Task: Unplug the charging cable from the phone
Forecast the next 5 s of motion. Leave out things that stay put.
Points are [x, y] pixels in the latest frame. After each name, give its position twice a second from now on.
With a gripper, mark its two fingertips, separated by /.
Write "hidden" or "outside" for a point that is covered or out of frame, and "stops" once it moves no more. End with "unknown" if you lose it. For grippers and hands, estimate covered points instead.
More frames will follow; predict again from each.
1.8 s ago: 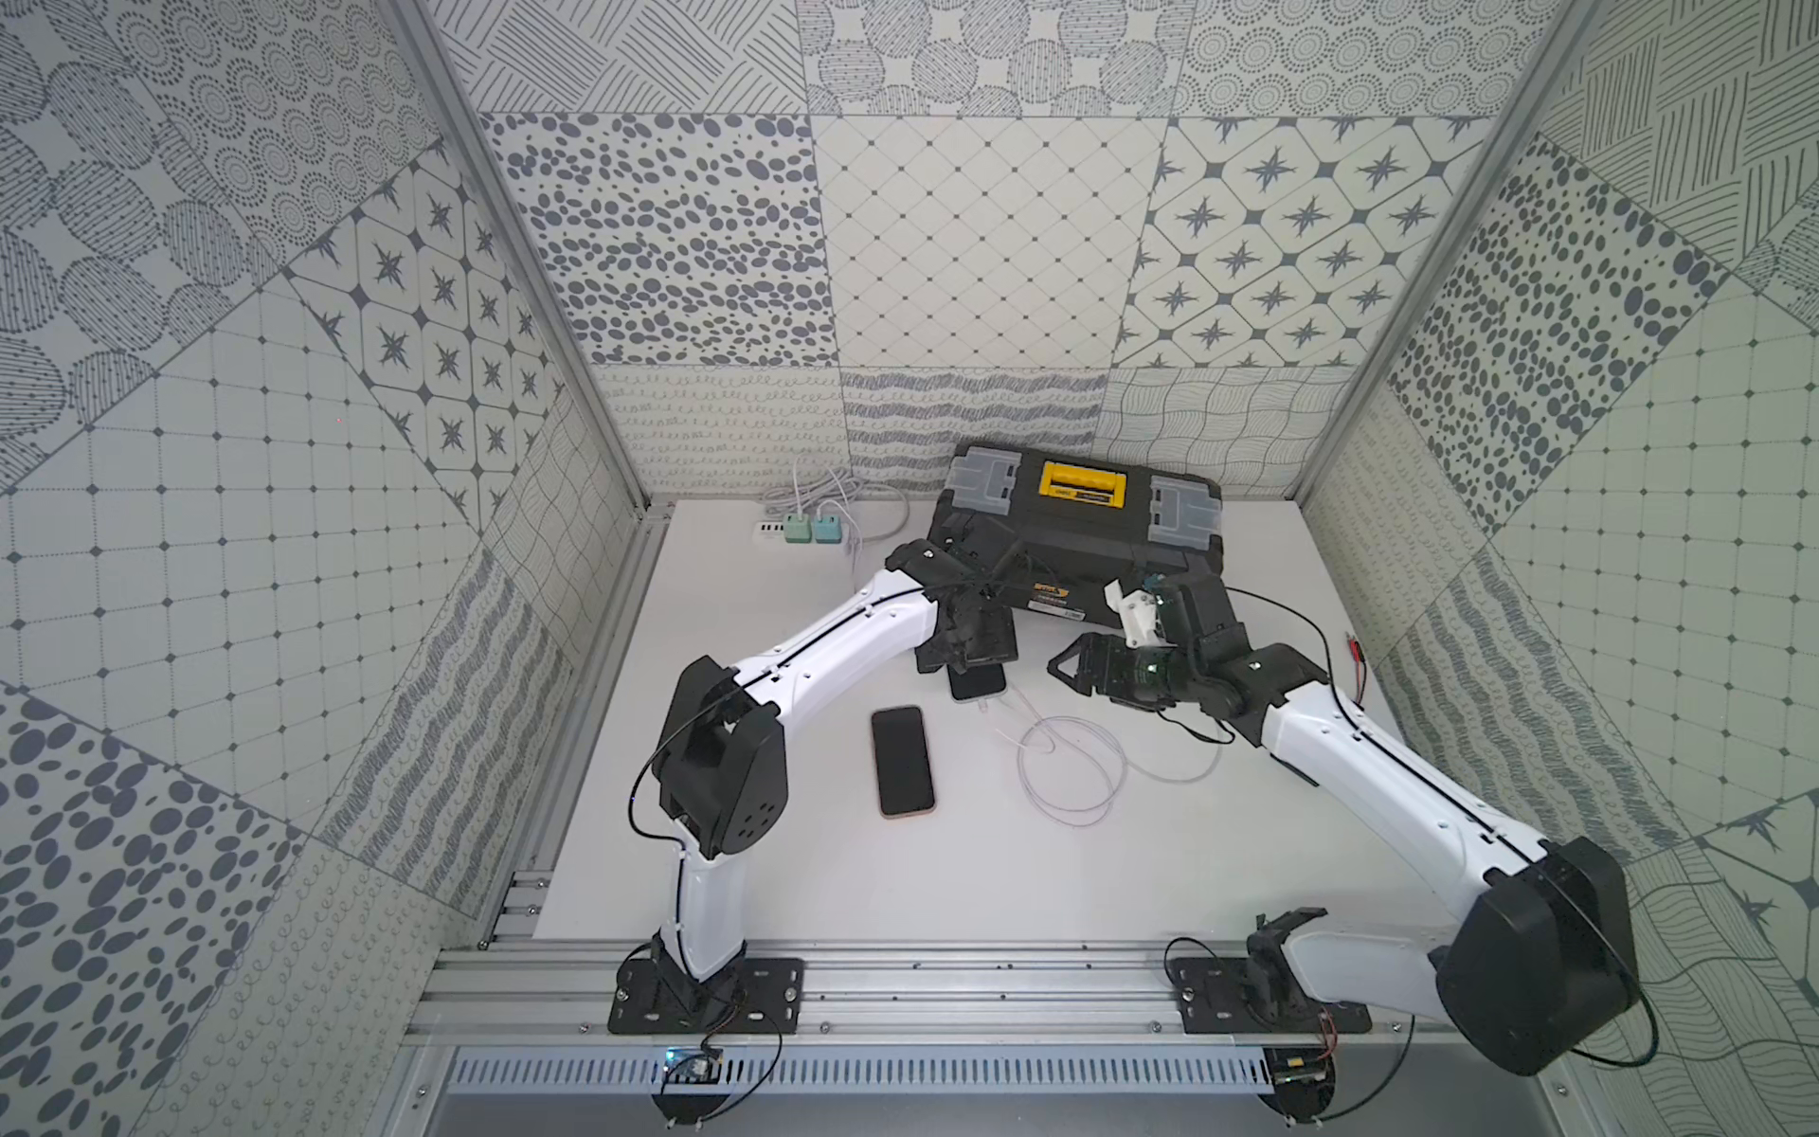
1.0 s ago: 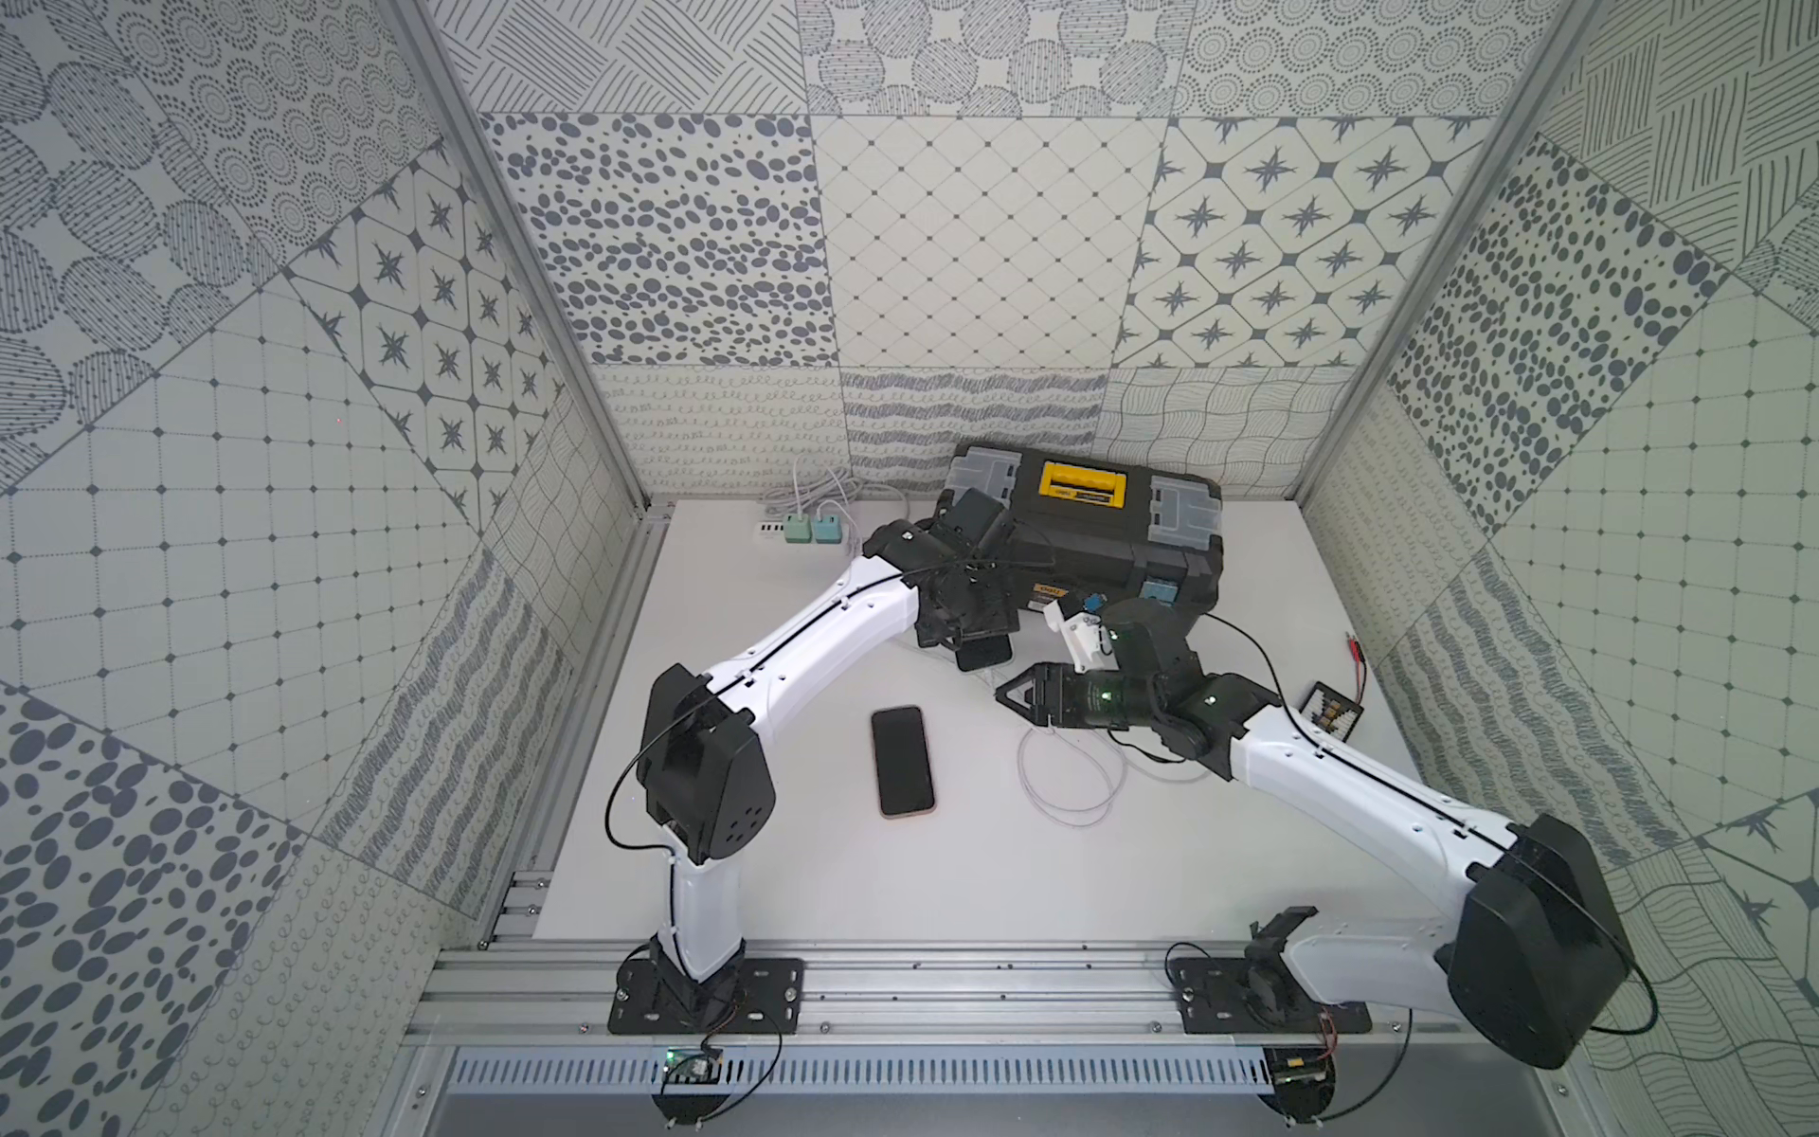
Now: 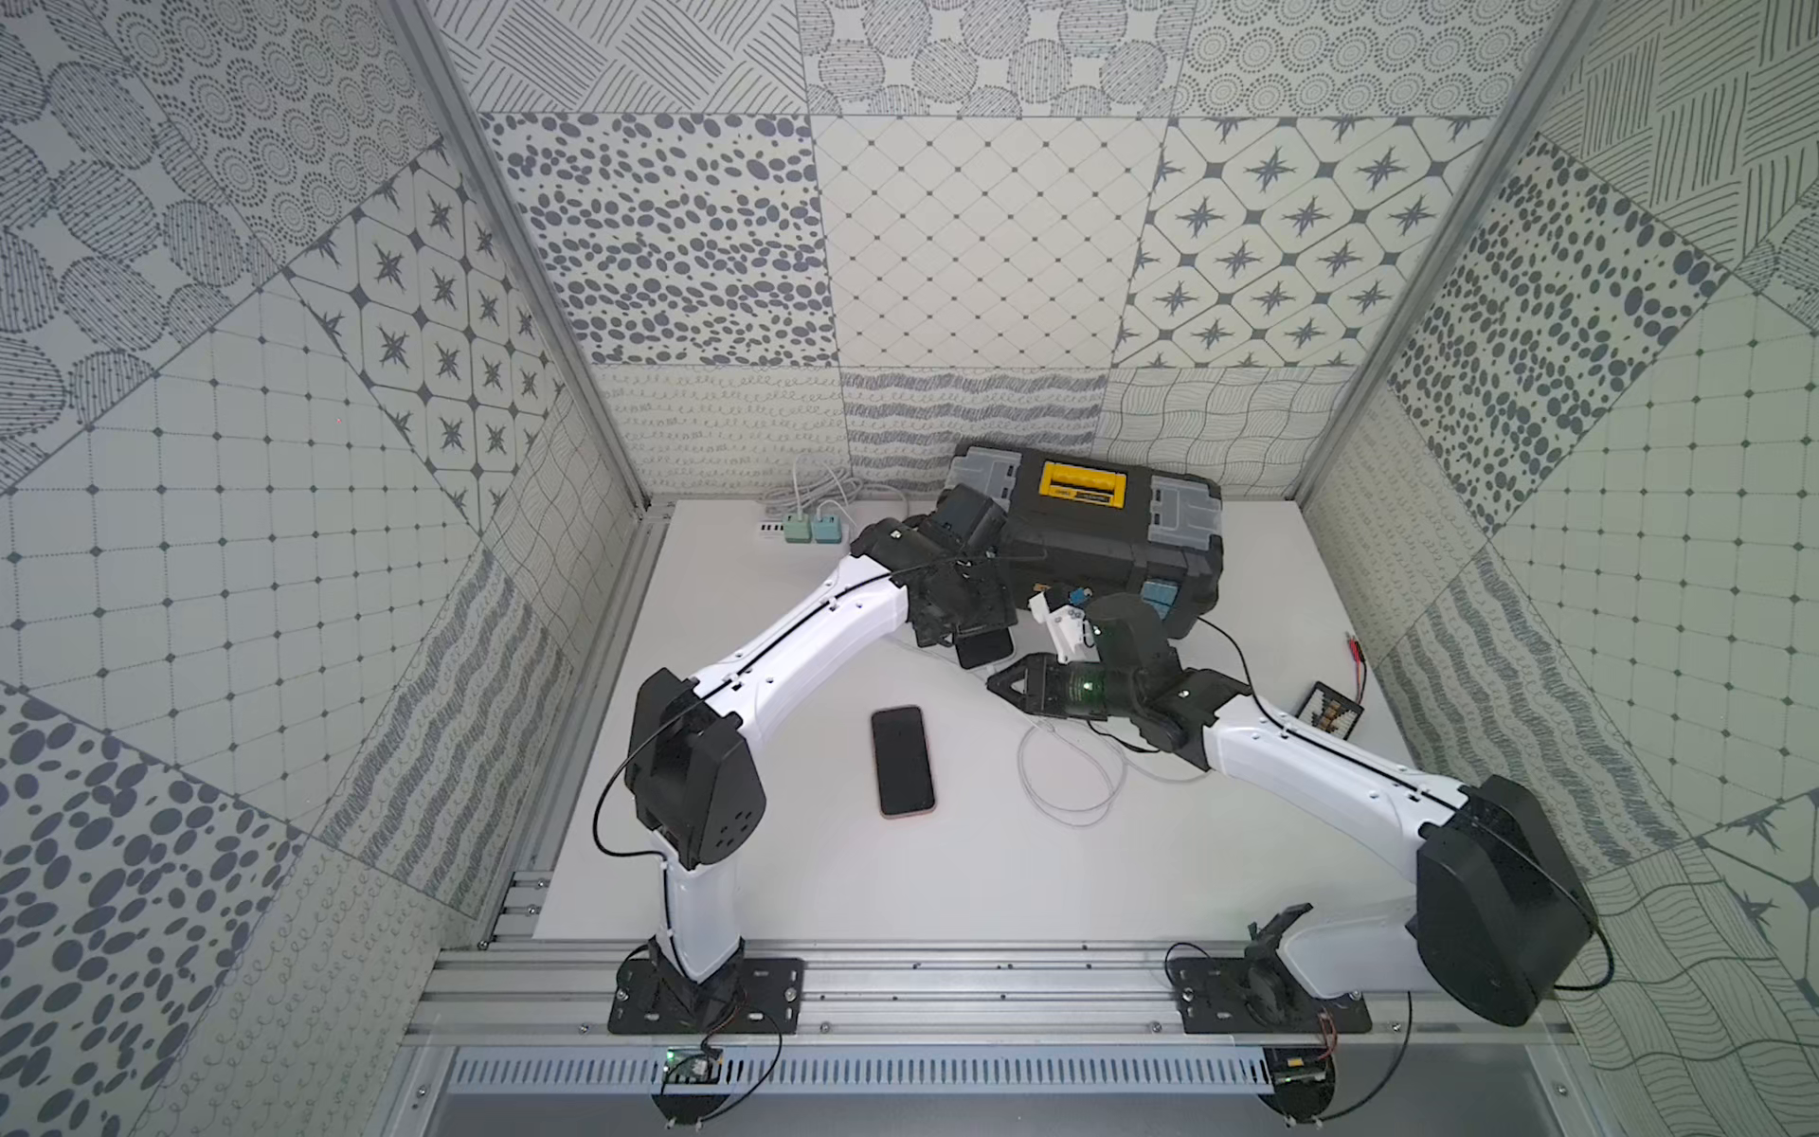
robot's right gripper: [986, 685]/[997, 687] [989, 684]/[992, 685] [989, 684]/[992, 684] [989, 683]/[992, 684] [990, 682]/[992, 682] [990, 682]/[993, 682] [990, 682]/[992, 682] [989, 681]/[992, 681] [991, 681]/[994, 682] [996, 691]/[999, 691] [1061, 665]/[1064, 666]

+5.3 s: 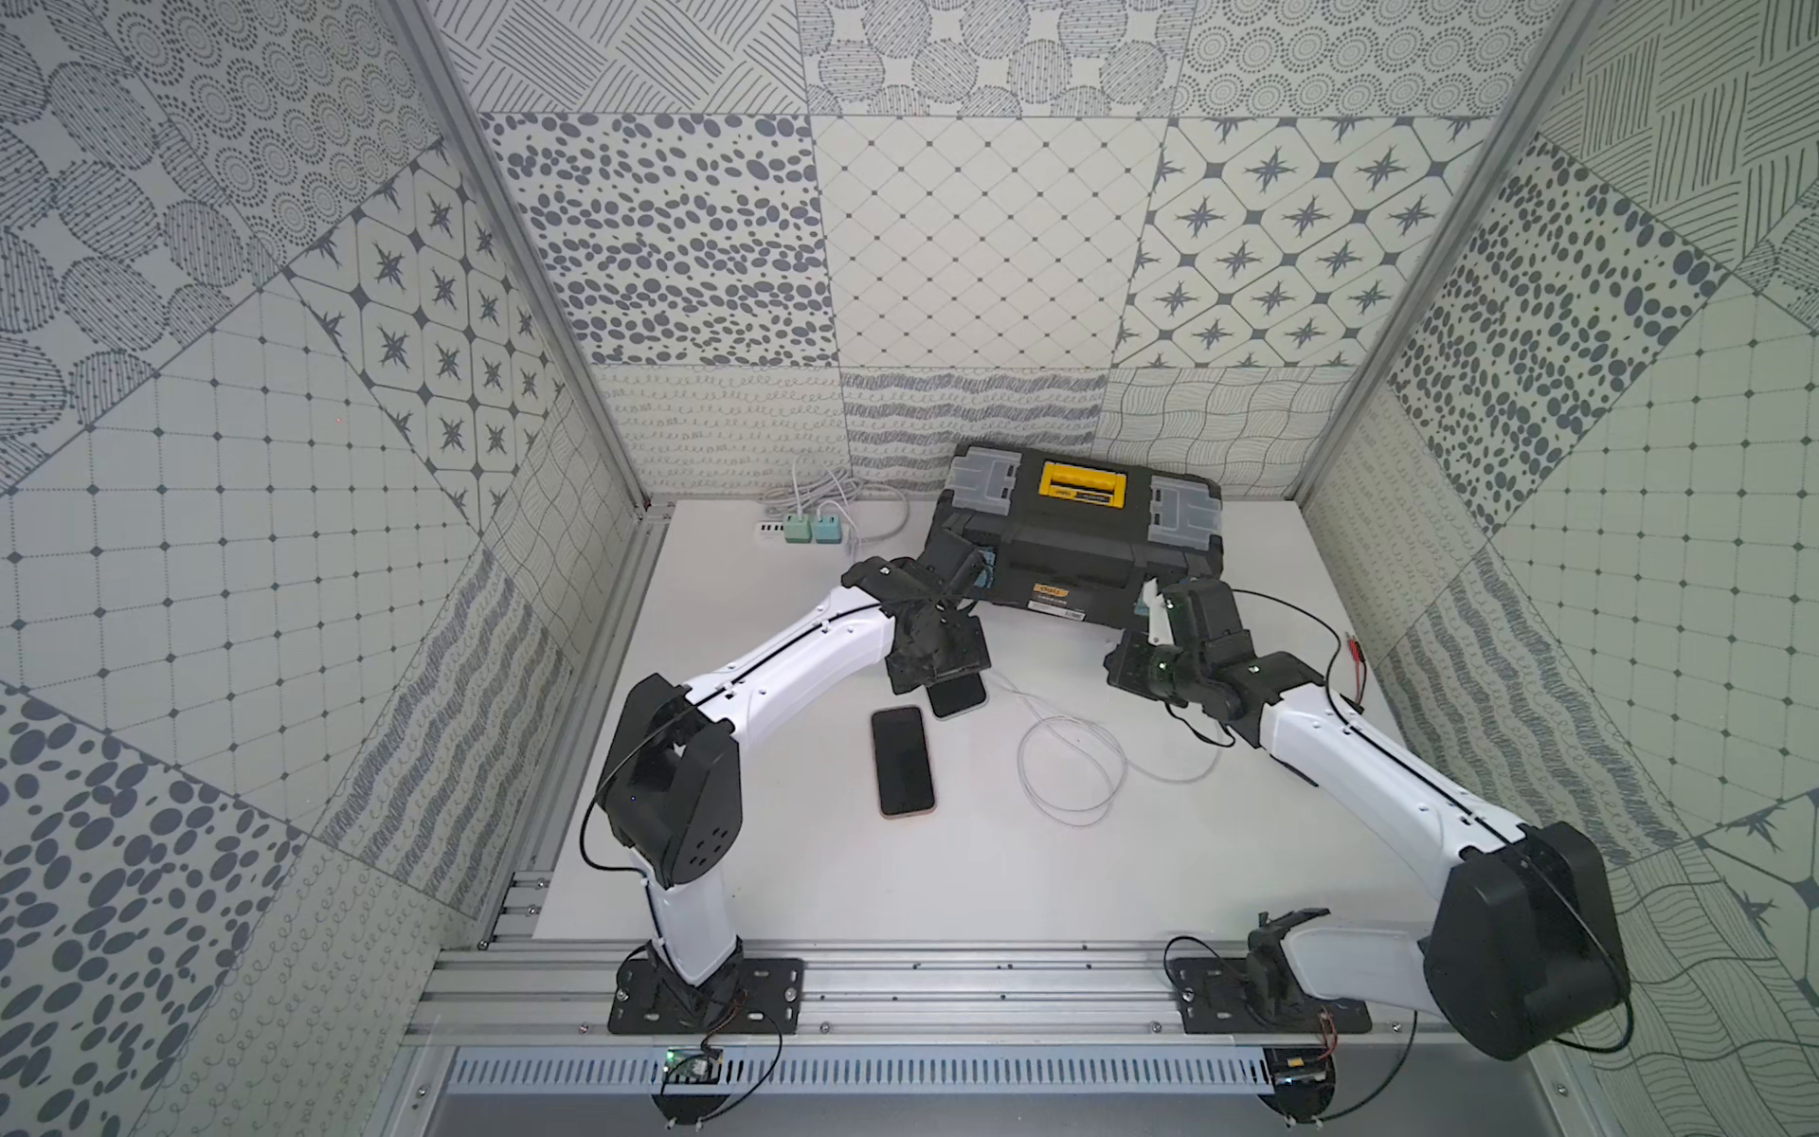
black phone with light-edged case: [946, 659] [963, 699] [976, 729] [978, 736] [978, 736] [974, 738] [974, 729] [977, 724] [969, 742] stops
robot's left gripper: [924, 680]/[978, 663] [946, 725]/[999, 710] [955, 752]/[1008, 739] [959, 755]/[1011, 744] [956, 756]/[1009, 747] [951, 759]/[1004, 752] [952, 754]/[1006, 747] [955, 741]/[1009, 735] [947, 761]/[1001, 755] [941, 764]/[1009, 757] [938, 694]/[1006, 684]
robot's right gripper: [1104, 662]/[1107, 663] [1131, 679]/[1135, 681] [1130, 686]/[1136, 689] [1118, 683]/[1143, 694] [1116, 684]/[1146, 698] [1115, 684]/[1150, 701] [1114, 684]/[1152, 702] [1112, 684]/[1152, 703] [1112, 685]/[1152, 704] [1112, 685]/[1152, 704] [1104, 661]/[1163, 687]

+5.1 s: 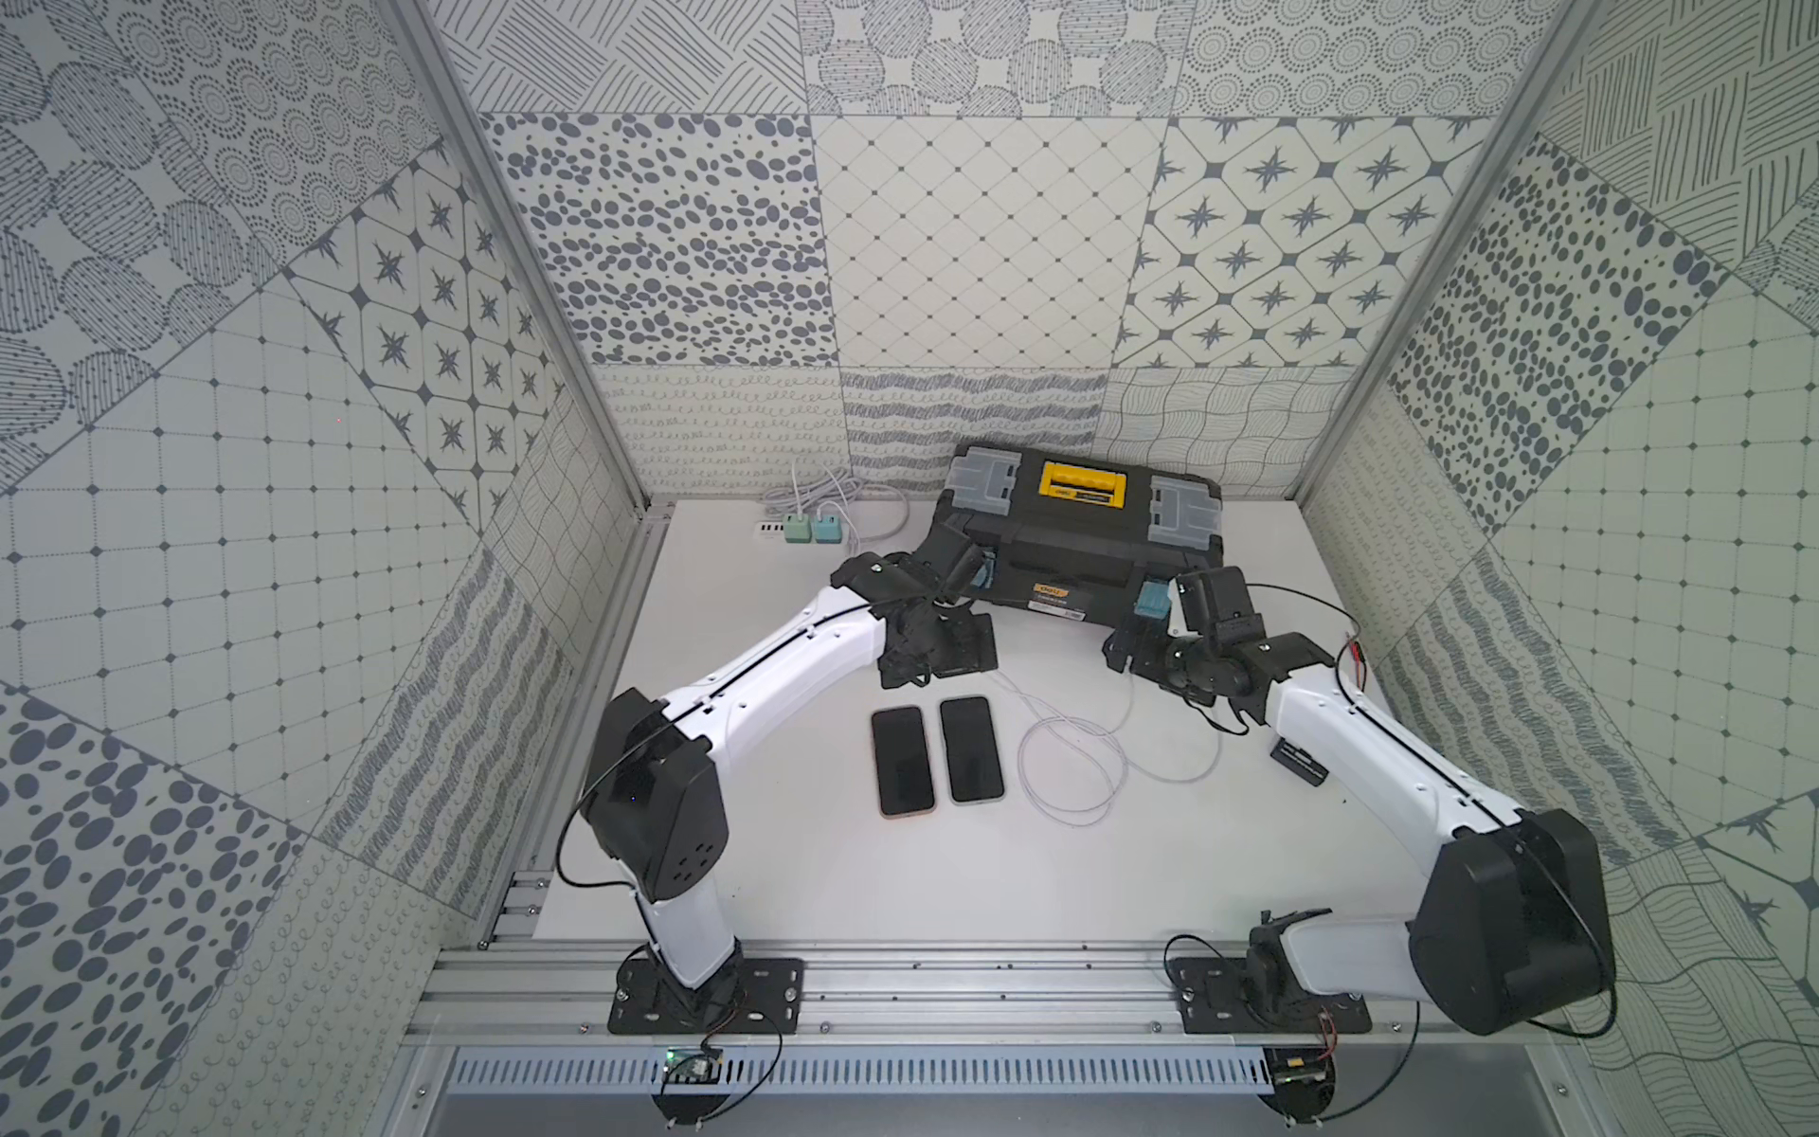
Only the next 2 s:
robot's left gripper: [917, 674]/[986, 661] [791, 661]/[863, 651] [742, 692]/[810, 690] [749, 693]/[815, 699] [750, 663]/[817, 669]
robot's right gripper: [1107, 646]/[1167, 671] [1158, 624]/[1230, 641] [1206, 651]/[1282, 668] [1195, 643]/[1267, 659] [1176, 645]/[1244, 653]

